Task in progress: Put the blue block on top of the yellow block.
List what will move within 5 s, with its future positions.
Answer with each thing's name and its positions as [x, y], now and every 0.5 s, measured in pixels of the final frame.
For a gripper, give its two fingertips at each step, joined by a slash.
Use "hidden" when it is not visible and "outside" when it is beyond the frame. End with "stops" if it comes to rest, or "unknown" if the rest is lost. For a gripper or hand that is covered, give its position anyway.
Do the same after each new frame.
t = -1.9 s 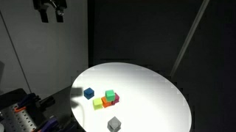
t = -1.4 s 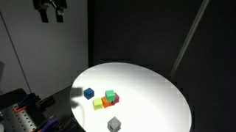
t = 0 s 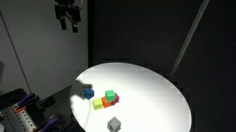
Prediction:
gripper: [75, 33]/[65, 30] [79, 43]/[72, 40] [84, 51]/[76, 47] [86, 55]/[78, 50] [86, 55]/[79, 50] [86, 58]/[78, 53] [87, 63]/[79, 59] [88, 69]/[81, 64] [88, 77]/[80, 72] [87, 83]/[80, 78] [88, 88]/[81, 82]

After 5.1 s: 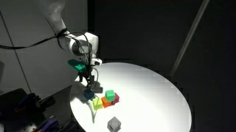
blue block: [89, 93] [89, 93] [89, 93] [89, 93] [89, 94] [90, 94] [88, 95] [88, 93] [88, 91] [88, 88] [90, 87]
gripper: [88, 88]/[81, 82] [89, 91]/[83, 85] [91, 93]/[84, 87] [92, 94]/[85, 88] [92, 96]/[85, 90] [91, 96]/[86, 92] [90, 96]/[86, 93] [88, 94]/[84, 91] [88, 92]/[84, 88] [88, 89]/[85, 85] [89, 89]/[87, 85]

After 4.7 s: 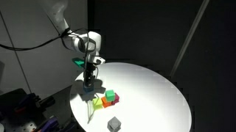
blue block: [88, 87] [91, 88] [93, 89] [95, 90] [95, 91] [97, 92] [98, 93] [98, 93] [98, 95] stops
gripper: [89, 88]/[86, 85] [90, 89]/[88, 86] [92, 90]/[90, 87] [94, 91]/[92, 87] [95, 93]/[93, 88] [95, 95]/[94, 90] [97, 95]/[95, 90] [98, 95]/[96, 90] [98, 97]/[96, 92] stops

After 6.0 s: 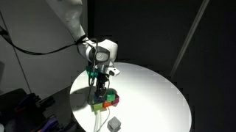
gripper: [99, 99]/[97, 94] [99, 100]/[97, 95] [99, 99]/[98, 94] [100, 99]/[98, 94] [100, 100]/[98, 92] [100, 99]/[97, 92] [101, 97]/[98, 89] [105, 91]/[101, 83] [103, 85]/[99, 78] [97, 82]/[93, 75] [95, 79]/[90, 72]

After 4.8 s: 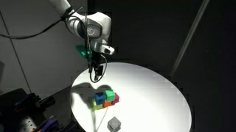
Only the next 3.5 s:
gripper: [96, 80]/[90, 73] [94, 77]/[89, 70] [93, 74]/[87, 67] [93, 68]/[87, 62] [89, 63]/[82, 58] [81, 62]/[74, 57] [76, 62]/[69, 57] [76, 62]/[69, 57]

